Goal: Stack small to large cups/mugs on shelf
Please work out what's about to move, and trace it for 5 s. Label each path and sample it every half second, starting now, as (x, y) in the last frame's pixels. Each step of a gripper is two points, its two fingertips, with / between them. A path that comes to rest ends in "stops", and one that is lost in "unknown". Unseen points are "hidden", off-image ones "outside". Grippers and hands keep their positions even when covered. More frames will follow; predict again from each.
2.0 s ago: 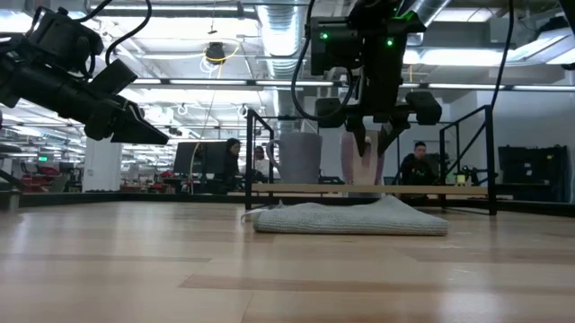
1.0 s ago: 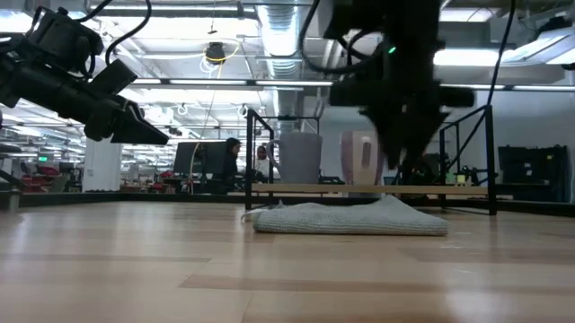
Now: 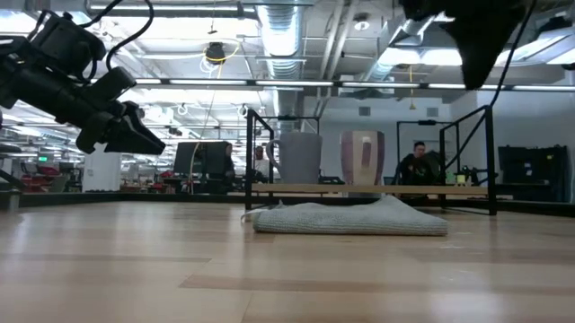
pink ribbed mug: hidden hidden hidden hidden hidden hidden (571, 161) (529, 167) (510, 170) stops
robot's right gripper: (470, 91)/(476, 89) (536, 75)/(522, 78) outside outside outside outside outside outside outside outside outside

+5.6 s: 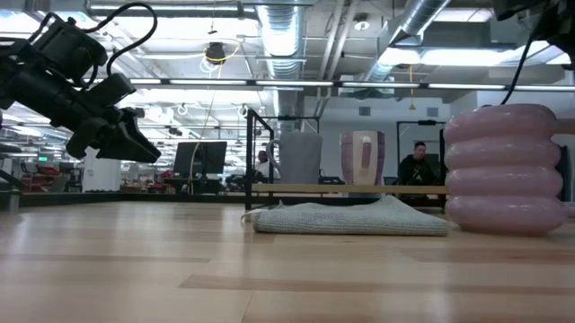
pink ribbed mug: (509, 170) (508, 170) (506, 170) (504, 170) (501, 170) (500, 170) (499, 170) (491, 170) (470, 170) (453, 163) (441, 152)
folded grey towel: (349, 218) (349, 218) (349, 218) (349, 218) (349, 218) (349, 218) (349, 218) (347, 218) (330, 217) (320, 216) (320, 216)
robot's right gripper: outside outside outside outside outside outside (562, 135)/(550, 135) (541, 137)/(535, 138) (510, 136)/(512, 137) (496, 137)/(500, 138) (465, 126)/(470, 127)

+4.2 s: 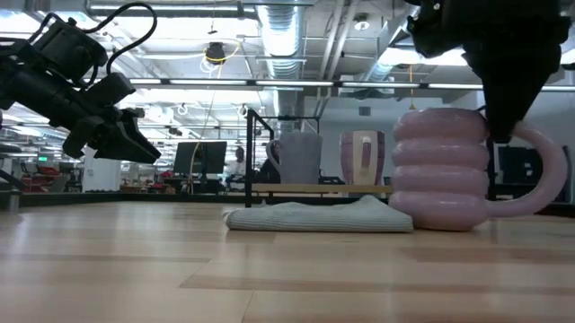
pink ribbed mug: (460, 170) (448, 158) (436, 147) (434, 141) (438, 138) (435, 141) (431, 137) (422, 136) (421, 141) (425, 144) (425, 144)
robot's right gripper: (499, 137)/(502, 138) (481, 134)/(486, 135) (458, 124)/(464, 124) (466, 119)/(473, 119) (461, 113)/(470, 112) (445, 122)/(453, 120) (437, 117)/(445, 116) (429, 113)/(437, 112) (425, 121)/(432, 120) stops

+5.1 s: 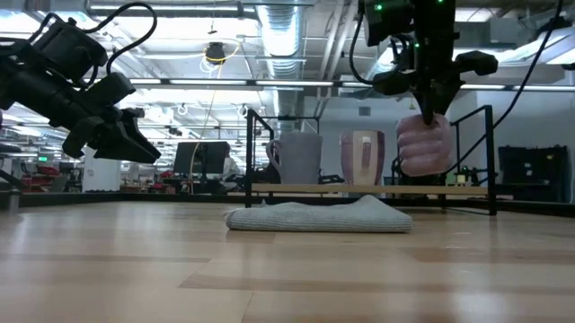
pink ribbed mug: (425, 144) (423, 144) (422, 144) (424, 151) (423, 155) stops
robot's right gripper: (428, 124)/(435, 123) (425, 124)/(432, 122) (423, 124)/(431, 123) (422, 127)/(430, 125) (429, 137)/(437, 135) (425, 139)/(433, 137) (424, 139)/(432, 138) (424, 139)/(432, 138) (422, 141)/(436, 139) (420, 142)/(438, 139) (422, 144)/(440, 141)

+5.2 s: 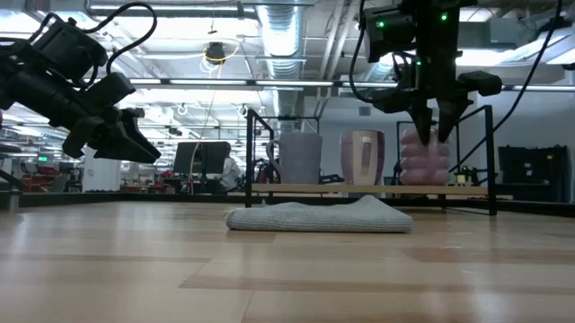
robot's left gripper: (160, 156)/(154, 161) (160, 156)/(154, 161) (160, 156)/(154, 161) (160, 157)/(154, 161) (160, 156)/(154, 161) (160, 157)/(154, 161) (160, 157)/(154, 161) (168, 143)/(165, 145) (179, 115)/(178, 114) (181, 102)/(182, 101) (180, 104)/(182, 102)
robot's right gripper: (423, 145)/(441, 142) (425, 145)/(442, 142) (428, 147)/(444, 143) (430, 147)/(446, 143) (433, 147)/(449, 143) (443, 147)/(459, 143) (428, 118)/(436, 115) (396, 69)/(399, 65) (413, 25)/(416, 26) (443, 33)/(444, 37) (458, 48)/(455, 57)

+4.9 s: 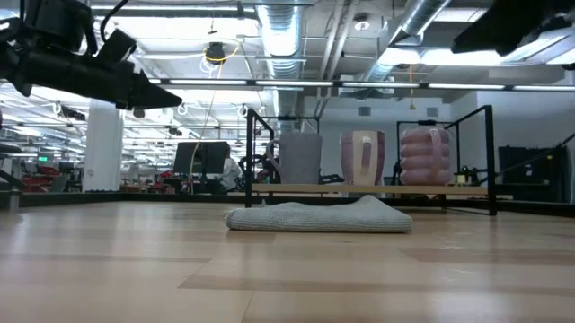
robot's left gripper: (180, 103)/(182, 101) (179, 105)/(182, 103) (181, 103)/(182, 101) (180, 103)/(182, 101) (180, 107)/(181, 105) (180, 106)/(181, 104) (180, 105)/(182, 104) (174, 102)/(179, 100) (167, 87)/(172, 83) (158, 73)/(163, 68) (150, 56)/(154, 48)
robot's right gripper: (455, 42)/(452, 50) (461, 51)/(453, 63) (431, 52)/(423, 64) (401, 70)/(400, 77) (418, 62)/(420, 66) (432, 48)/(429, 54) (438, 82)/(438, 87) (441, 87)/(440, 91) stops

